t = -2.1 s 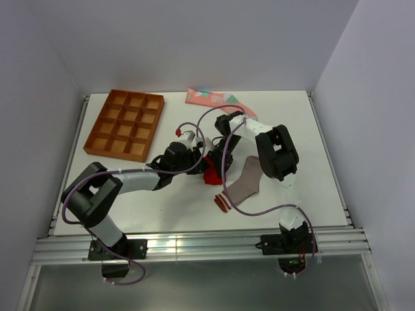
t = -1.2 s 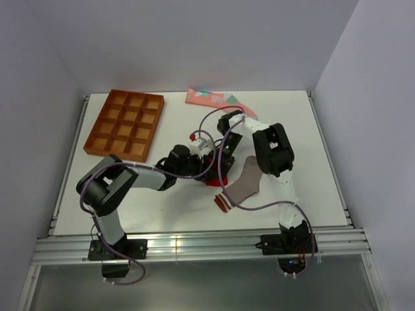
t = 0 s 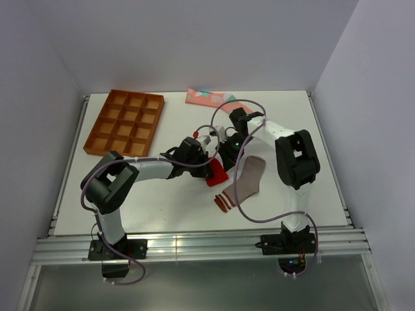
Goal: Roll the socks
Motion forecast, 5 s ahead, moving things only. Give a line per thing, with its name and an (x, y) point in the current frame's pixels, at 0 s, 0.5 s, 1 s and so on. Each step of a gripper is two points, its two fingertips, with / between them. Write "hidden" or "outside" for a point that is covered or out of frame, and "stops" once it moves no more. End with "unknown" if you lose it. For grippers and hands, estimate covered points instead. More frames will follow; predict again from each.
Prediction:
robot's left gripper: (213, 176)/(213, 176) (212, 178)/(212, 178) (211, 182)/(211, 182) (210, 183)/(210, 183) (209, 183)/(210, 183) (206, 179)/(210, 177) (200, 177)/(206, 174) (200, 172)/(208, 173) (209, 175)/(216, 178) (208, 175)/(214, 178) (215, 177)/(215, 177)
robot's right gripper: (225, 170)/(229, 165) (235, 170)/(237, 162) (228, 185)/(227, 175) (220, 189)/(219, 179) (218, 185)/(218, 184) (218, 180)/(218, 179) (218, 180)/(218, 179) (218, 180)/(218, 179) (217, 180)/(218, 179) (219, 180)/(219, 180) (221, 180)/(223, 177)

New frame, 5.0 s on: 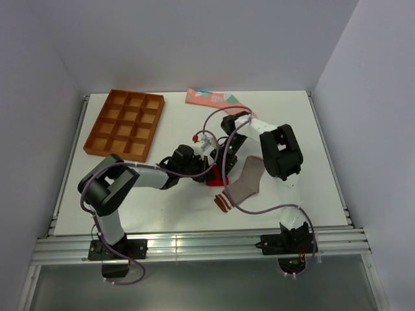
robot's left gripper: (215, 177)/(215, 177) (213, 175)/(213, 175) (213, 175)/(213, 175) (213, 176)/(213, 176) (213, 178)/(213, 178) (213, 178)/(213, 178) (211, 177)/(212, 176) (206, 173)/(209, 171) (202, 166)/(208, 165) (206, 170)/(212, 172) (209, 173)/(212, 174)
robot's right gripper: (221, 180)/(223, 177) (221, 170)/(225, 166) (234, 164)/(239, 159) (231, 178)/(232, 169) (221, 183)/(220, 172) (220, 183)/(219, 176) (218, 179)/(218, 178) (219, 177)/(219, 175) stops

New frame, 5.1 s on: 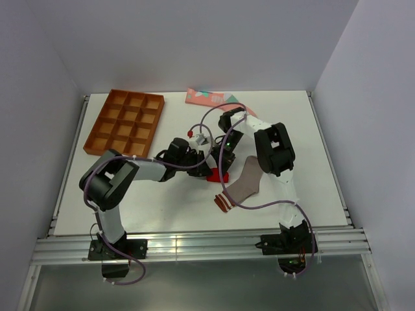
robot's left gripper: (210, 173)/(212, 173) (215, 170)/(215, 170) (216, 169)/(216, 169) (215, 169)/(215, 169) (216, 169)/(216, 169) (216, 169)/(216, 169) (216, 169)/(216, 169) (215, 169)/(215, 169) (210, 167)/(212, 166) (201, 169)/(206, 163) (207, 168)/(211, 160)
robot's right gripper: (221, 177)/(222, 177) (224, 177)/(228, 174) (226, 172)/(231, 167) (230, 166)/(235, 161) (242, 167)/(247, 156) (233, 173)/(235, 159) (229, 179)/(228, 165) (227, 176)/(227, 167) (225, 171)/(225, 167) stops

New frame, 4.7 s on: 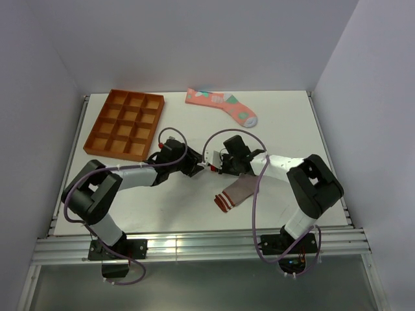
robot's left gripper: (204, 167)/(208, 159) (217, 173)/(221, 164) (218, 172)/(222, 163) (219, 171)/(223, 163) (220, 171)/(224, 163) (221, 170)/(225, 162) (222, 170)/(225, 162) (219, 171)/(223, 162) (219, 169)/(222, 161) (218, 168)/(221, 161) (220, 166)/(222, 163)

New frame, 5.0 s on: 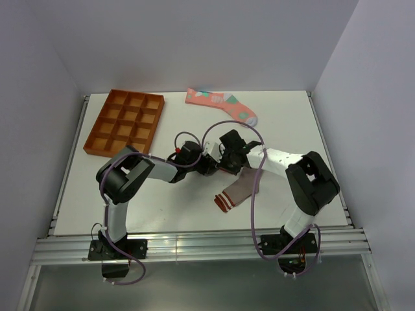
red sock: (224, 167) (223, 165) (215, 157) (196, 134) (154, 95) (139, 93) (135, 96) stops
robot's left gripper: (220, 166)/(222, 163) (219, 164)/(220, 161) (209, 156)/(210, 154) (190, 131)/(191, 129) (145, 85)/(146, 83) (132, 95)/(133, 92) (130, 96)/(131, 94) (129, 98)/(130, 95) (129, 100)/(130, 97) stops
robot's right gripper: (228, 171)/(229, 167) (229, 174)/(233, 165) (240, 133)/(247, 124) (251, 132)/(259, 124) (254, 133)/(262, 126) (254, 133)/(262, 126) (254, 134)/(262, 127) (254, 134)/(261, 128) (254, 135)/(261, 128) stops

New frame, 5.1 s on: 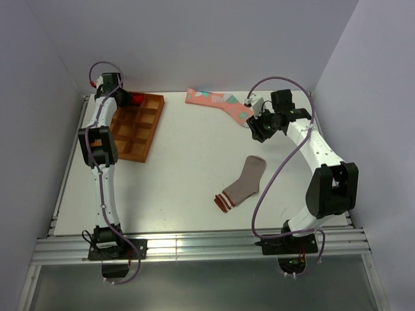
robot's left gripper: (129, 103)/(130, 100) (127, 104)/(129, 102) (127, 105)/(129, 102) (128, 105)/(131, 99) (128, 107)/(131, 100) (127, 107)/(131, 101) (128, 100)/(131, 95) (135, 106)/(137, 102) (133, 94)/(136, 89) (142, 91)/(146, 85) (139, 108)/(144, 103)
robot's right gripper: (254, 137)/(260, 131) (254, 141)/(260, 134) (254, 142)/(260, 136) (254, 142)/(260, 136) (254, 141)/(259, 135) (253, 141)/(258, 135) (253, 141)/(258, 135) (253, 142)/(258, 136) (254, 140)/(259, 134) (245, 174)/(249, 166) (227, 206)/(230, 197)

